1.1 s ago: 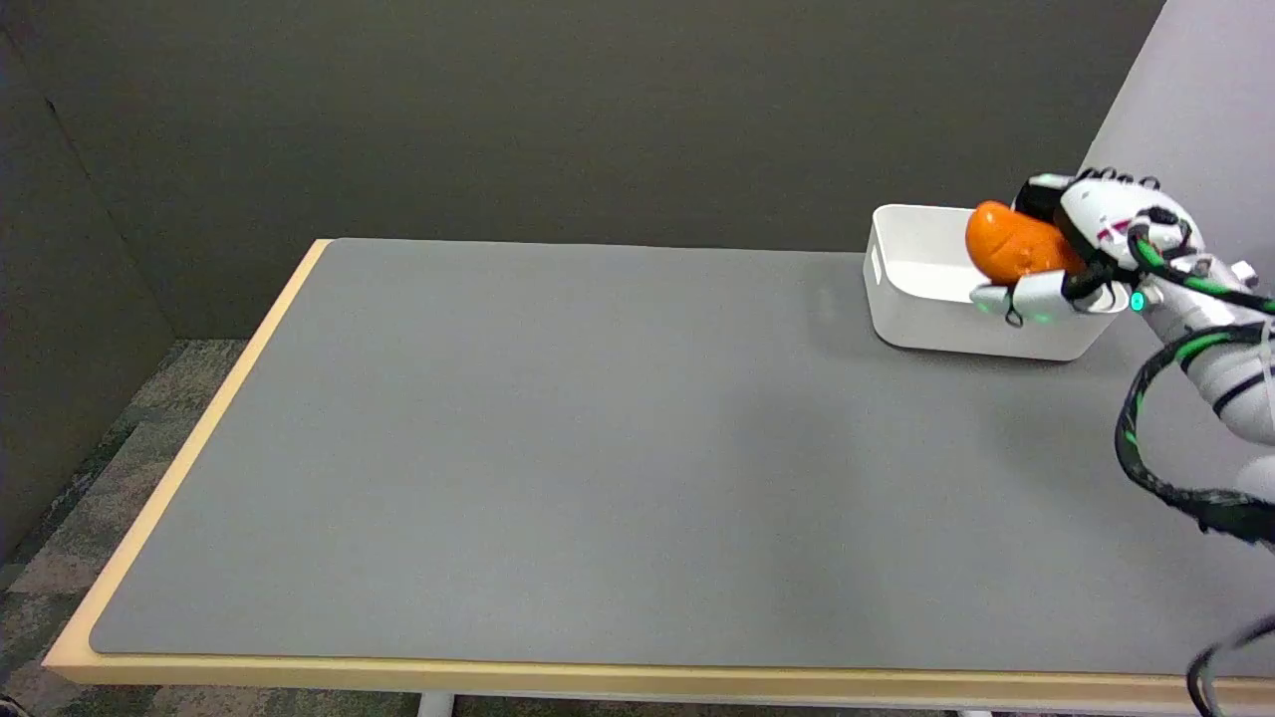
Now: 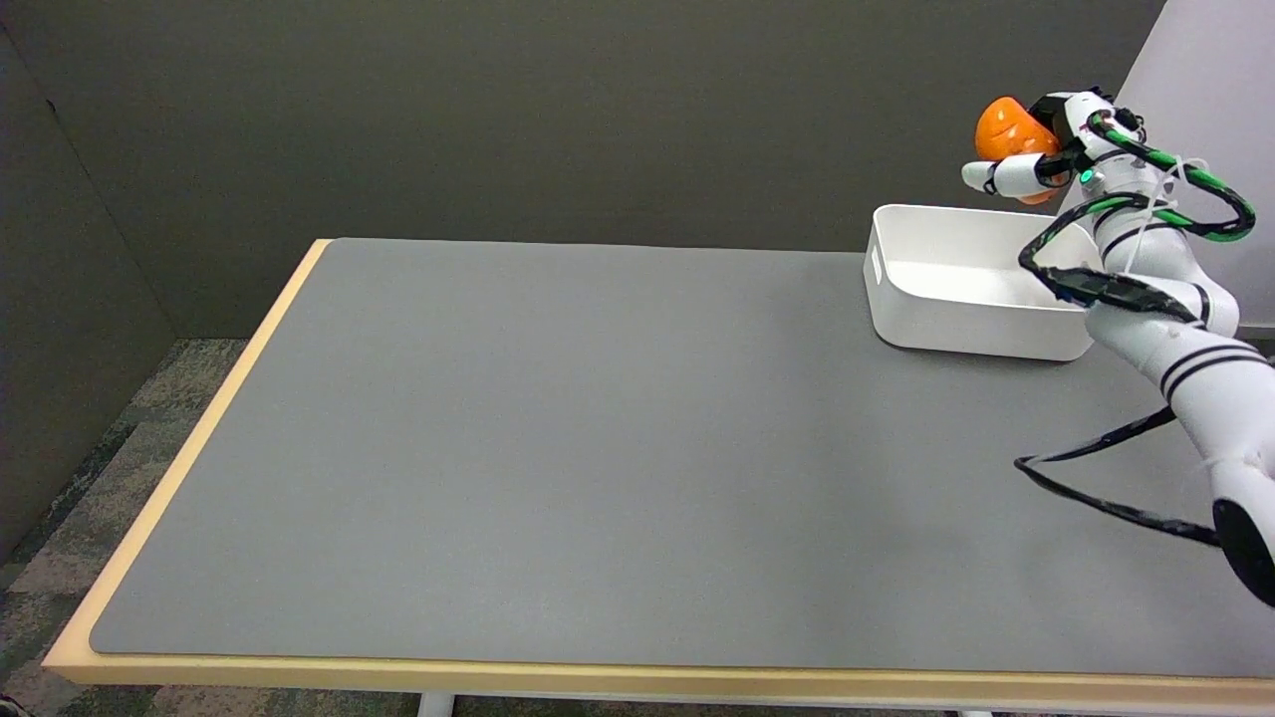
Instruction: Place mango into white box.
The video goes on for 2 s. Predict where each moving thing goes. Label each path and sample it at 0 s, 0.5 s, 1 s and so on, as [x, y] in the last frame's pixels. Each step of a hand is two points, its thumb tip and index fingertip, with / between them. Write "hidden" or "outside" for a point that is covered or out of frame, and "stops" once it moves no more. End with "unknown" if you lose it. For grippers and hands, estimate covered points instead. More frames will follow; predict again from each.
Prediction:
orange mango: [1020, 149] [1027, 176] [1012, 227] [983, 251] [966, 265]
white five-fingered robot hand: [966, 173]/[1028, 116] [975, 200]/[1034, 144] [968, 253]/[1016, 197] [955, 250]/[1012, 193] [946, 249]/[1010, 191]

